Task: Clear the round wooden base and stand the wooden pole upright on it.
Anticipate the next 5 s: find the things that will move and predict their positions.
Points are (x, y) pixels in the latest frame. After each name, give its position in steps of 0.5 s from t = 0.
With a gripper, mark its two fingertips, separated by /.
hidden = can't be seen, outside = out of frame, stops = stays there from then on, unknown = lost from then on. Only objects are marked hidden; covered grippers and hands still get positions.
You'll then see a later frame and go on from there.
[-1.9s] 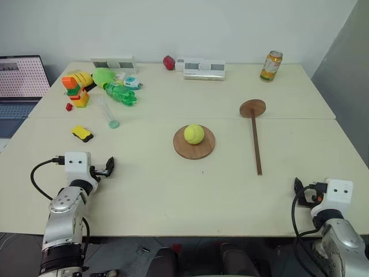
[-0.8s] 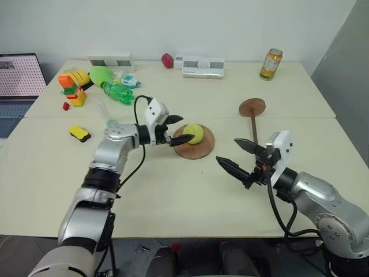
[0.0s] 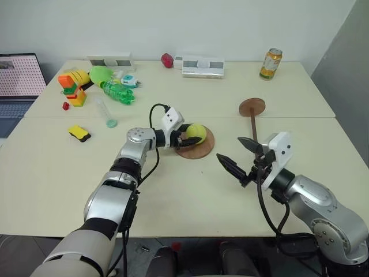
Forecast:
yellow tennis ball: (196, 134) (146, 95) (137, 109) (133, 115) (130, 116) (129, 117) (128, 117) stops
wooden pole with disc top: (254, 128) (254, 128) (254, 128) (254, 128) (252, 127) (251, 126) (249, 126) (240, 117) (211, 73) (182, 38) (194, 68)
left gripper: (202, 138)/(195, 125) (155, 96)/(137, 89) (148, 108)/(128, 105) (143, 106)/(117, 106) (180, 126)/(162, 111) (196, 147)/(185, 124) (197, 156)/(186, 132) (194, 160)/(183, 137) (184, 160)/(167, 140) (173, 162)/(151, 147) (168, 162)/(143, 149)
right gripper: (216, 154)/(238, 138) (209, 147)/(229, 127) (208, 146)/(227, 127) (208, 146)/(227, 128) (253, 116)/(261, 111) (246, 120)/(252, 116) (240, 124)/(247, 120) (235, 115)/(239, 113) (207, 75)/(212, 72) (178, 40)/(185, 38) (190, 67)/(197, 65)

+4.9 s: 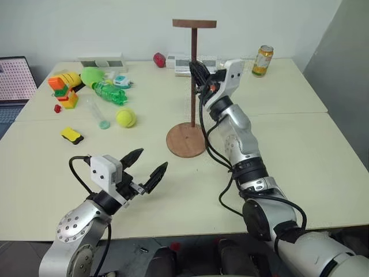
wooden pole with disc top: (194, 63) (196, 84) (192, 83) (189, 81) (187, 83) (188, 85) (186, 85) (191, 86) (199, 86) (225, 104) (248, 130)
left gripper: (168, 162)/(144, 148) (167, 162)/(142, 149) (165, 163)/(141, 151) (164, 164)/(140, 152) (162, 164)/(137, 153) (160, 165)/(134, 154) (159, 164)/(133, 153) (162, 162)/(136, 151) (165, 160)/(140, 149) (176, 168)/(154, 151) (189, 181)/(172, 157)
right gripper: (190, 63)/(196, 61) (192, 83)/(199, 82) (188, 81)/(195, 80) (185, 79)/(191, 78) (183, 80)/(190, 79) (184, 83)/(191, 81) (182, 84)/(188, 82) (187, 86)/(194, 83) (196, 87)/(202, 85) (219, 107)/(225, 101) (240, 137)/(245, 124)

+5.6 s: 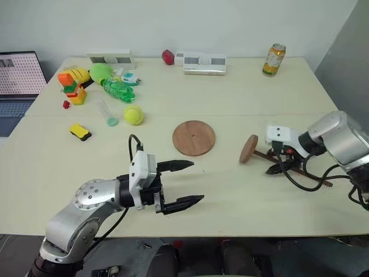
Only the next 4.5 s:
wooden pole with disc top: (277, 160) (278, 160) (278, 159) (219, 68) (197, 53) (194, 75) (196, 80) (189, 86) (186, 87) (185, 87)
left gripper: (204, 196)/(194, 163) (209, 196)/(198, 163) (210, 196)/(199, 163) (193, 178)/(176, 153) (176, 161)/(152, 145) (172, 158)/(146, 143) (172, 155)/(146, 141) (172, 154)/(147, 140) (172, 156)/(148, 142) (153, 153)/(135, 137)
right gripper: (265, 173)/(269, 152) (258, 168)/(263, 150) (258, 162)/(263, 151) (200, 57)/(205, 51) (183, 41)/(190, 37) (182, 64)/(189, 61) (185, 69)/(192, 66) (177, 80)/(183, 76) (171, 108)/(181, 102) (192, 145)/(205, 131)

